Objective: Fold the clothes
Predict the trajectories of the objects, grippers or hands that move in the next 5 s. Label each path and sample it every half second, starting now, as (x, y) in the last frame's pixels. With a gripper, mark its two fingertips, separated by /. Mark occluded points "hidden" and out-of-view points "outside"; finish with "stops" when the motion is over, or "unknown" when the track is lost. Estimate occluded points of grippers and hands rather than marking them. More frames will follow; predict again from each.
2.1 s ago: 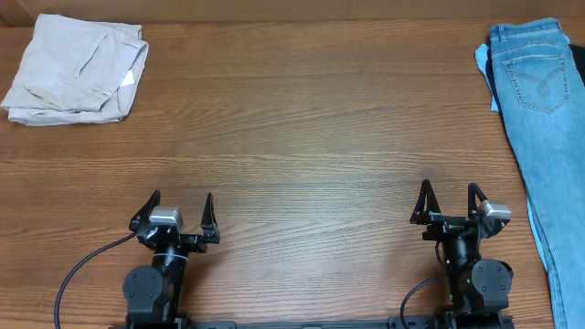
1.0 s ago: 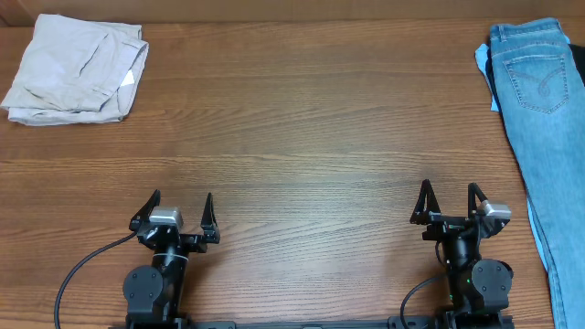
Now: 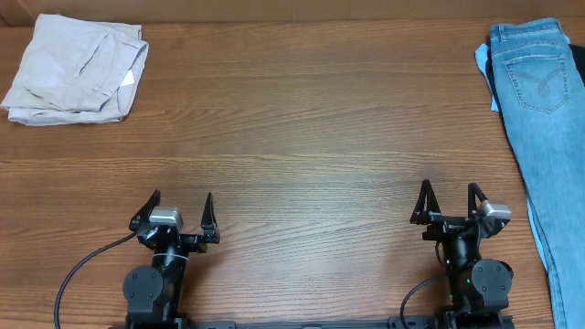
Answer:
robot's right gripper: (424, 182)/(469, 185) (422, 183)/(465, 185) (406, 190)/(431, 180) (432, 170)/(474, 155) (476, 34)/(531, 48) (479, 39)/(528, 44) (477, 52)/(519, 55) (485, 61)/(520, 62) (493, 72)/(526, 73) (506, 69)/(522, 70) (509, 62)/(523, 63)

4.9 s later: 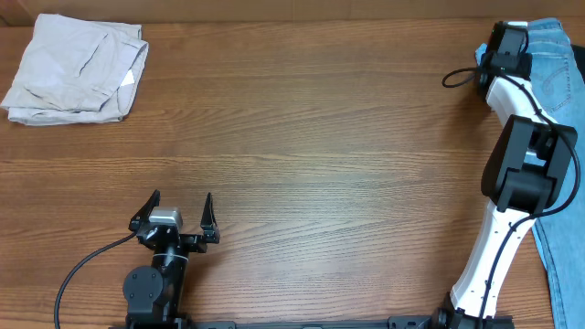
blue jeans: (552, 146) (552, 146) (552, 146) (552, 146) (552, 146) (551, 153) (522, 165) (455, 179) (388, 192) (330, 200) (285, 206)
robot's right gripper: (507, 65)/(525, 66) (509, 60)/(525, 61) (508, 60)/(524, 62) (508, 61)/(520, 63) (513, 63)/(514, 64) (513, 35)/(514, 35) (502, 28)/(503, 28) (399, 22)/(400, 22) (256, 70)/(257, 70) (170, 132)/(181, 129) (216, 121)/(236, 118)

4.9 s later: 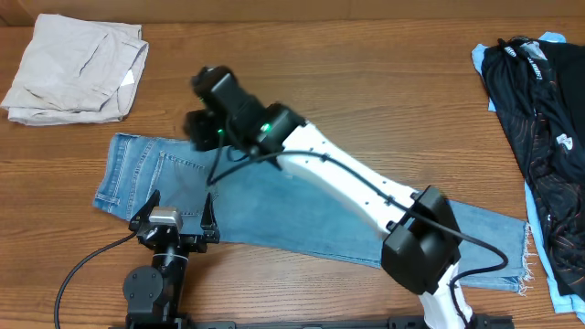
blue jeans: (285, 206) (285, 206) (285, 206) (285, 206) (285, 206) (285, 206) (285, 206) (285, 206) (285, 206) (274, 203) (254, 205)
robot's left gripper: (160, 192)/(209, 195) (160, 192)/(209, 195) (160, 192)/(209, 195) (160, 190)/(209, 193) (176, 187)/(225, 202) (179, 156)/(224, 162) (189, 162)/(210, 164) (186, 180)/(187, 180) (182, 182)/(182, 182) (173, 177)/(173, 177) (133, 184)/(133, 183)
robot's right gripper: (190, 130)/(210, 125) (355, 93)/(389, 103) (429, 125)/(457, 142) (425, 140)/(456, 160) (424, 147)/(453, 167) (437, 159)/(468, 181) (413, 199)/(421, 205) (404, 223)/(404, 223) (397, 223)/(397, 223) (392, 218)/(392, 218) (390, 217)/(390, 217)

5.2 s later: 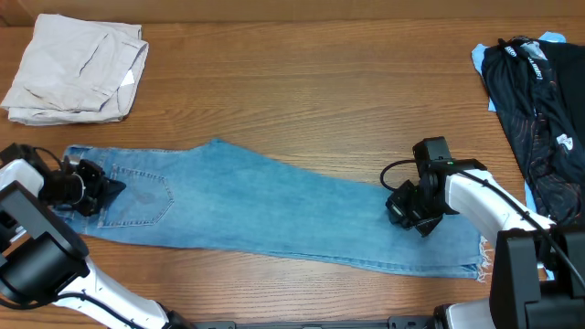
blue jeans: (245, 207) (243, 201) (241, 192) (241, 184) (239, 183) (239, 183) (239, 183) (239, 183) (239, 183) (239, 183) (246, 182)
robot's left gripper: (123, 188)/(123, 187) (122, 187)/(122, 187) (117, 186)/(117, 186) (120, 184)/(120, 184) (102, 174)/(115, 155) (91, 138)/(127, 112) (109, 144)/(146, 120) (112, 149)/(148, 124) stops
robot's right gripper: (394, 223)/(394, 224) (399, 225)/(400, 225) (391, 178)/(391, 178) (401, 180)/(401, 180) (430, 132)/(463, 164) (531, 135)/(560, 174) (506, 146)/(535, 168) (476, 162)/(499, 179) (456, 172)/(478, 188) (443, 173)/(461, 184) (455, 184)/(455, 184)

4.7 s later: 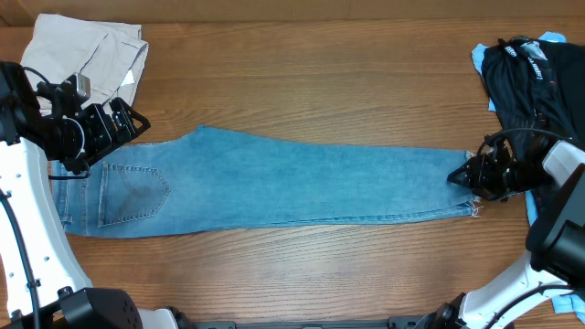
blue jeans: (239, 183) (250, 182) (263, 178) (246, 180) (237, 180) (228, 181) stops
robot's right gripper: (448, 179)/(457, 185) (458, 185)/(458, 185) (470, 163)/(470, 163) (427, 165)/(427, 165) (389, 174)/(389, 174) (361, 170)/(362, 170) (348, 170)/(362, 173) (397, 161)/(407, 164) (396, 186)/(396, 186) (386, 196)/(386, 197) (386, 163)/(403, 166)

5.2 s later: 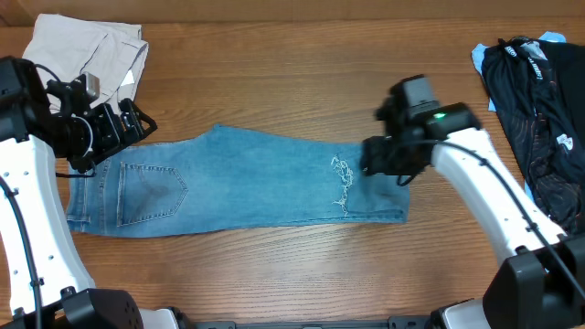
robot's right gripper: (359, 168)/(386, 167) (341, 190)/(368, 184) (338, 185)/(363, 179) (339, 191)/(361, 186) (351, 185)/(351, 185) (339, 181)/(339, 181) (326, 183)/(333, 183) (356, 159)/(371, 159) (373, 186)/(373, 186) (378, 198)/(378, 198) (381, 154)/(385, 155)

